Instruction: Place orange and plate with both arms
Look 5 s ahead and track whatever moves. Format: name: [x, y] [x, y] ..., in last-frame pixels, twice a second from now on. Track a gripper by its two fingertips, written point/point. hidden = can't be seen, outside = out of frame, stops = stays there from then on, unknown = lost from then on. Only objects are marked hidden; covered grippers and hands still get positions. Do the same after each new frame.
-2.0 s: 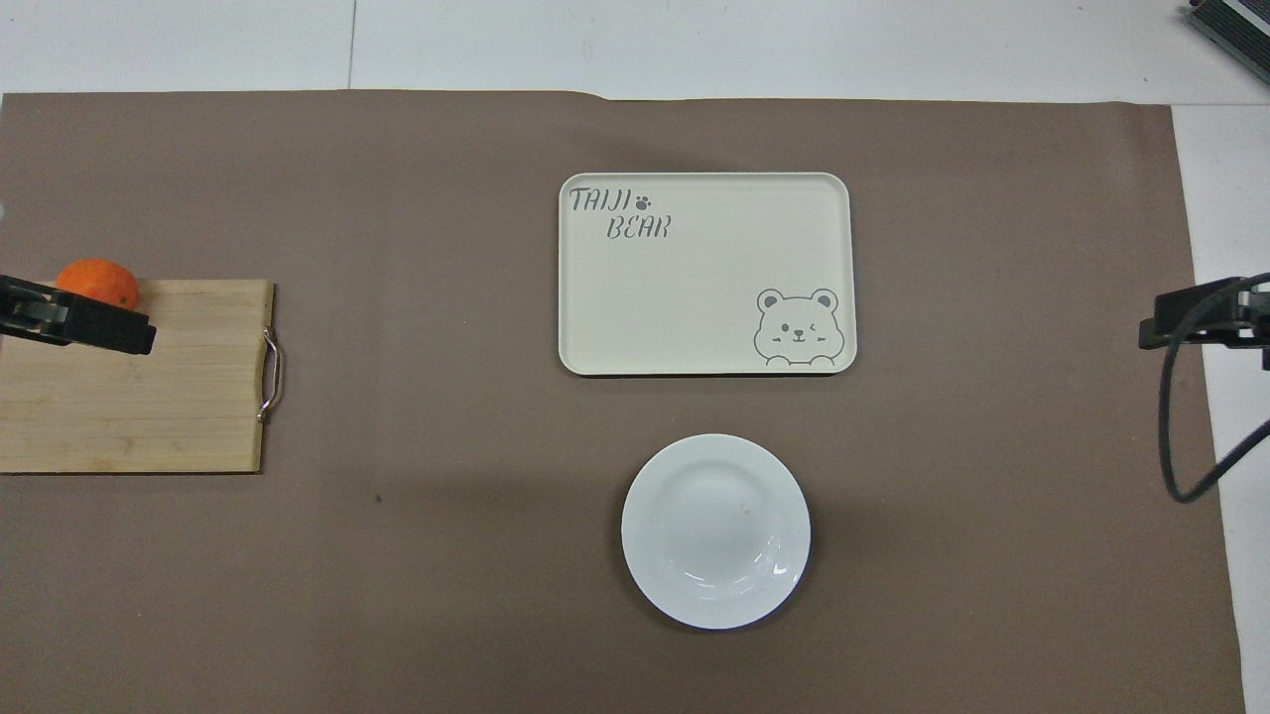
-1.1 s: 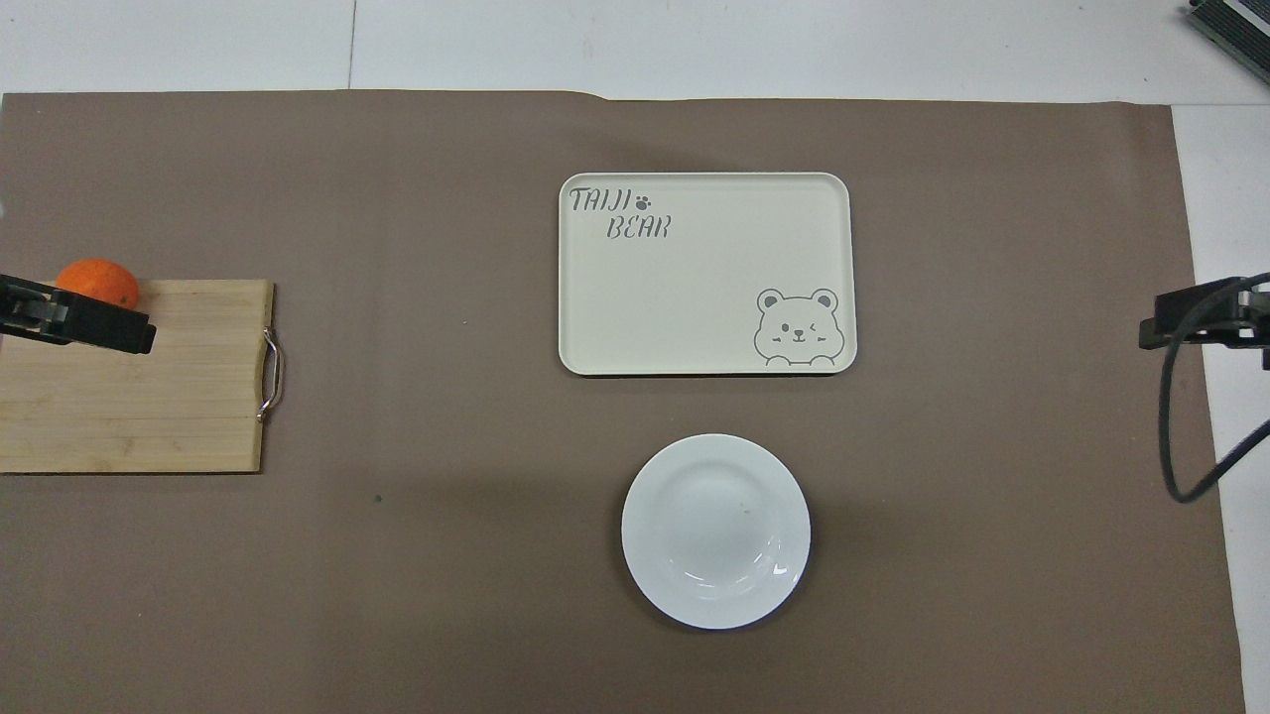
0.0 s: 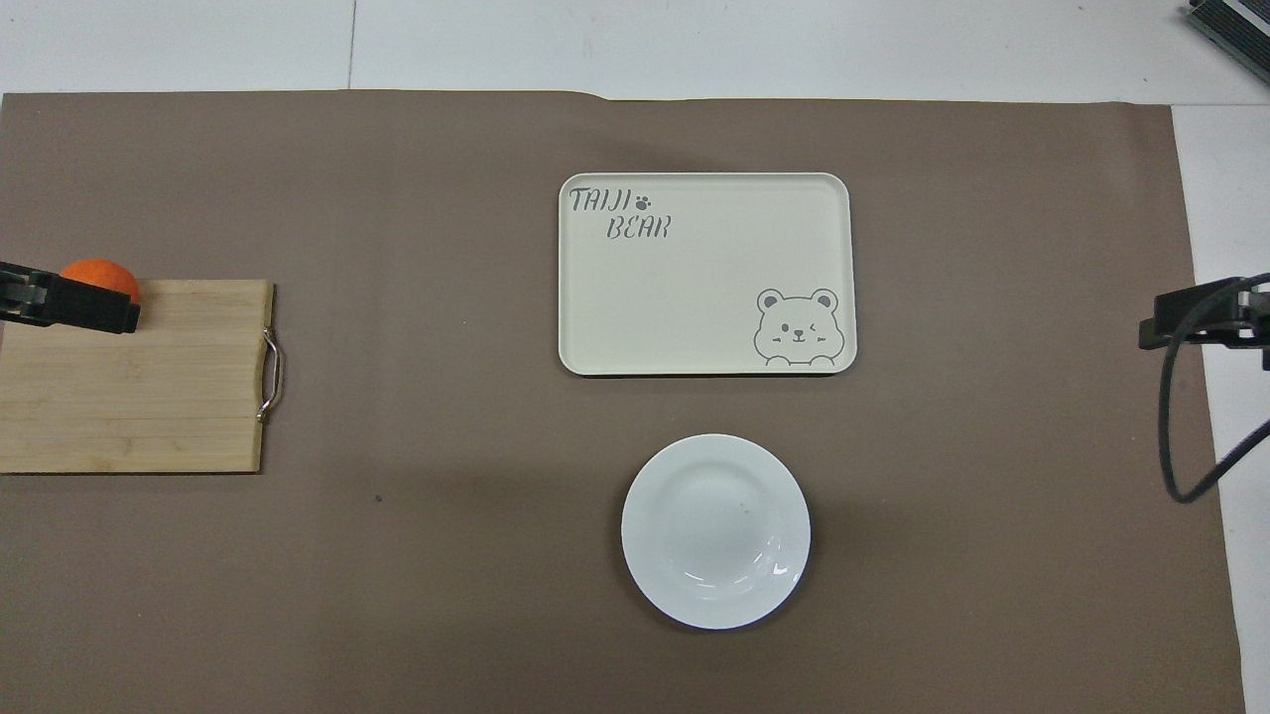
orange: [97, 290] [97, 290] [97, 290] [97, 290] [97, 290] [97, 290] [97, 286] [105, 265] [302, 256] [532, 331] [663, 444]
robot's left gripper: [123, 315]/[5, 296] [56, 309]/outside [19, 263]/outside [69, 253]/outside [105, 263]/[33, 243] [136, 296]/[70, 276] [133, 287]/[80, 269] [140, 267]/[86, 245] [348, 257]/[294, 237] [576, 327]/[519, 311] [703, 455]/[646, 435]

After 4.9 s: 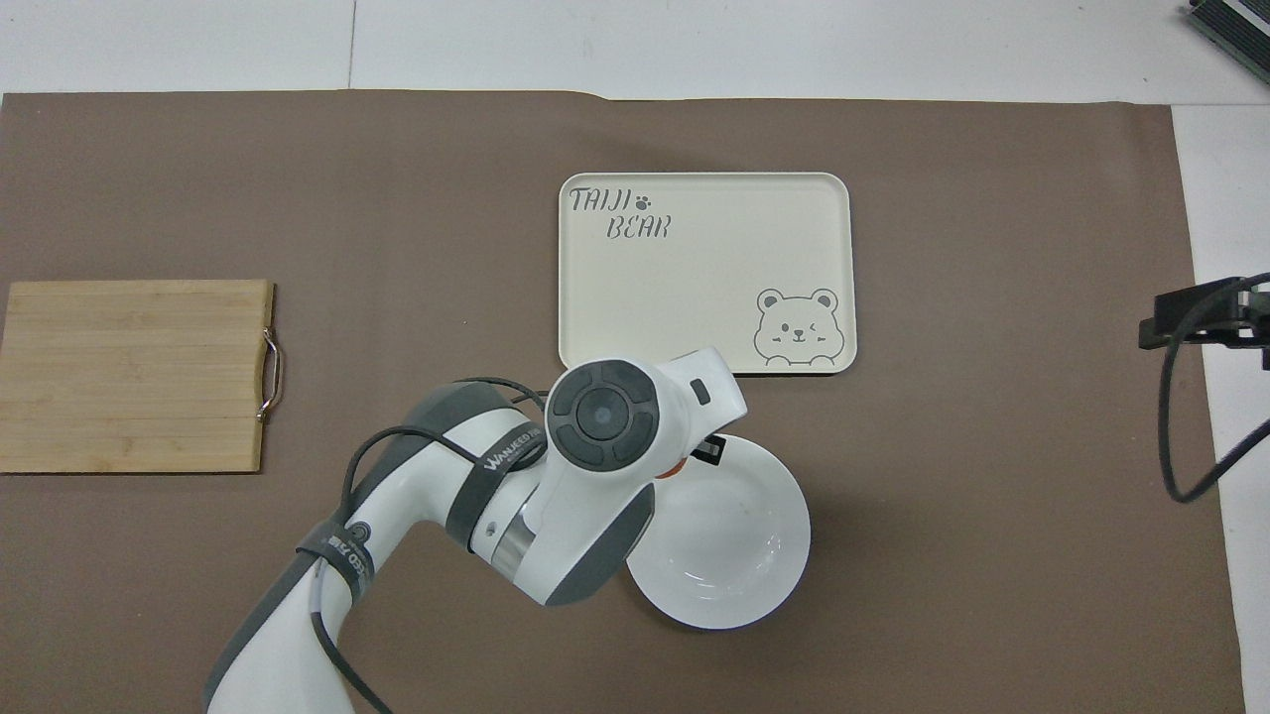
orange: [663, 444] hidden hidden [693, 496] stops
robot's left gripper: [695, 442]/[638, 423] [733, 501]/[679, 478] [737, 500]/[669, 472] [689, 460]/[616, 436] [490, 359]/[413, 341] [321, 318]/[229, 298] [213, 298]/[101, 275] [210, 325]/[100, 304] [203, 335]/[91, 321] stops
robot's right gripper: [1265, 356]/[1150, 336] [1265, 356]/[1150, 336] [1265, 356]/[1150, 336] [1265, 356]/[1150, 336] [1265, 356]/[1150, 336] [1265, 356]/[1150, 336] [1265, 356]/[1150, 336] [1263, 359]/[1148, 339] [1183, 372]/[1081, 361] [987, 397]/[911, 398] [888, 402]/[833, 411]

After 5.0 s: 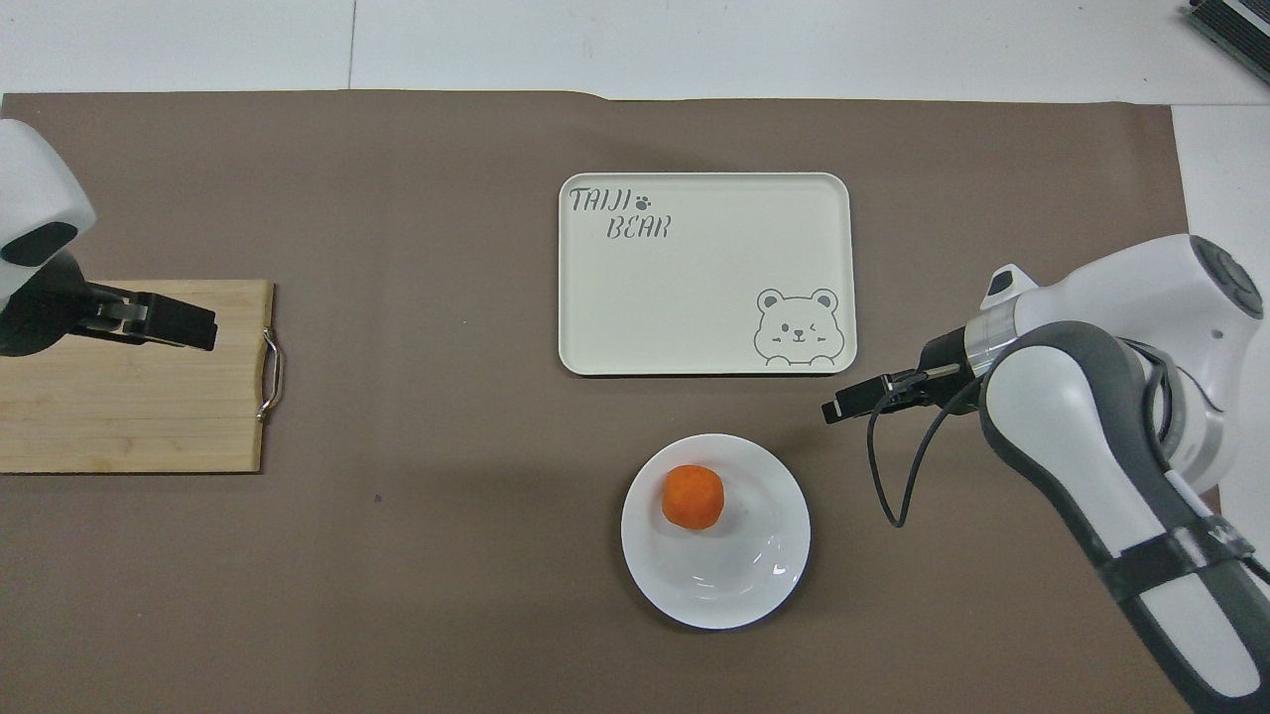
orange: [693, 496] [693, 496] [693, 496] [689, 497] [686, 491] [688, 479] [701, 449] [721, 400] [726, 310] [692, 223] [656, 223]
white round plate: [714, 532] [714, 532] [714, 532] [711, 533] [705, 534] [711, 523] [732, 484] [756, 425] [760, 337] [707, 260] [684, 254]
robot's right gripper: [887, 402]/[832, 411] [799, 451]/[760, 459] [784, 479]/[745, 488] [778, 500]/[748, 508] [760, 506]/[758, 506] [764, 502]/[762, 502] [784, 474]/[783, 474] [809, 413]/[807, 414] [823, 317]/[821, 316] [776, 238]/[774, 238] [745, 251]/[743, 250]

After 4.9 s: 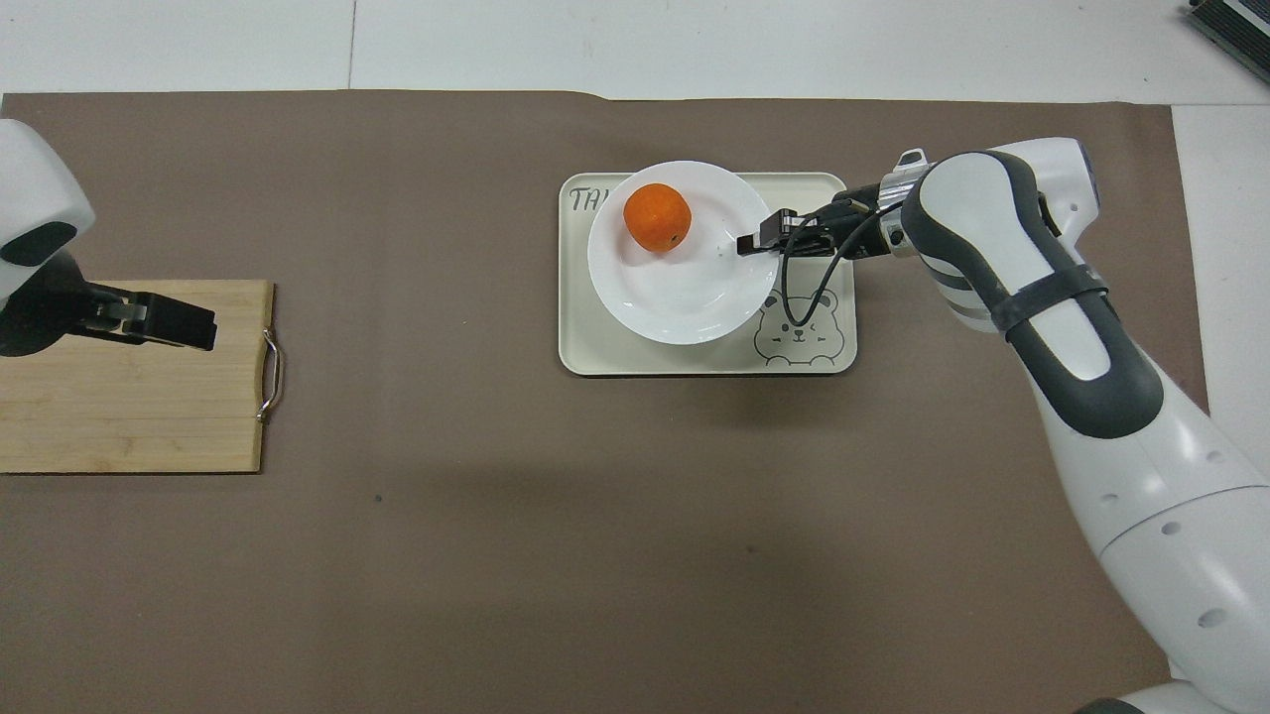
orange: [657, 218] [651, 262] stops
white round plate: [683, 252] [695, 266] stops
robot's right gripper: [744, 249]/[741, 248] [753, 258]/[750, 257] [759, 259]/[756, 259] [755, 262]/[753, 262] [761, 274]/[747, 271] [842, 258]/[789, 258] [888, 240]/[829, 244] [969, 209]/[897, 216] [1081, 223]/[999, 227] [1173, 254]/[1079, 259] [1207, 301]/[1107, 299]

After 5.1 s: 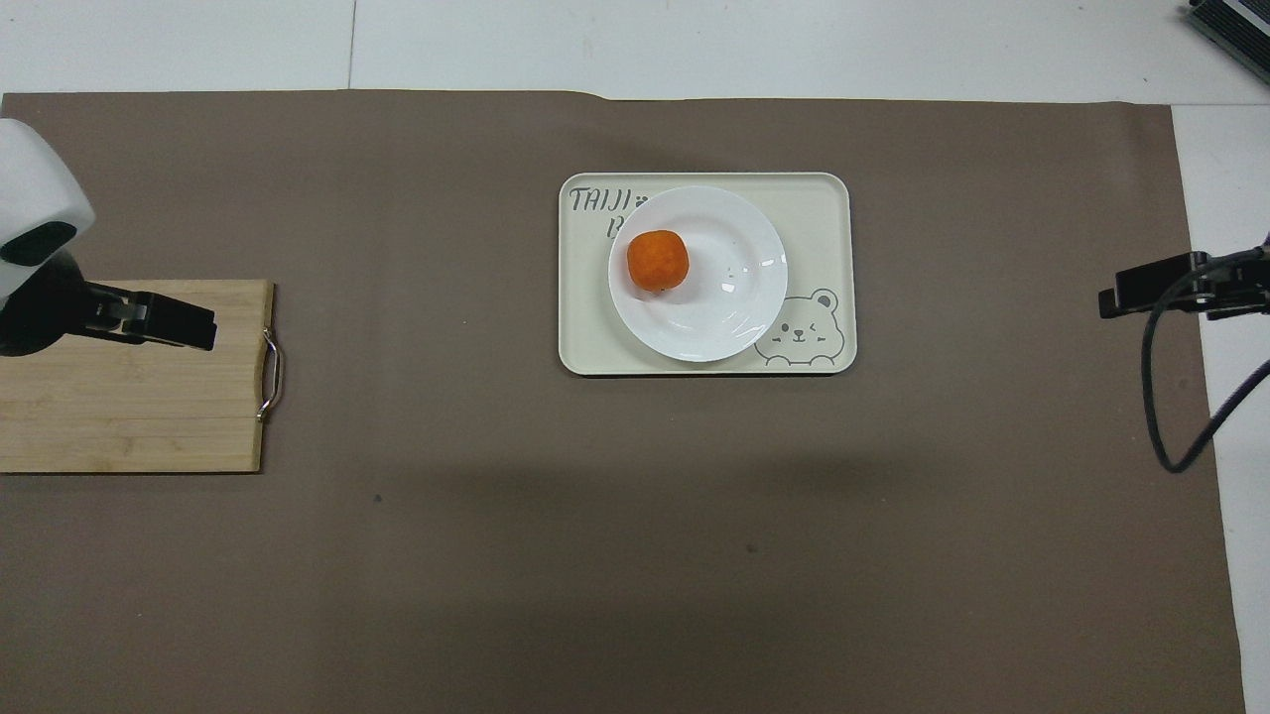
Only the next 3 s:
robot's right gripper: [1209, 307]/[1109, 305] [1234, 352]/[1125, 343] [1250, 385]/[1139, 375] [1267, 372]/[1157, 359] [1256, 371]/[1146, 359] outside/[1163, 352] outside/[1162, 352]

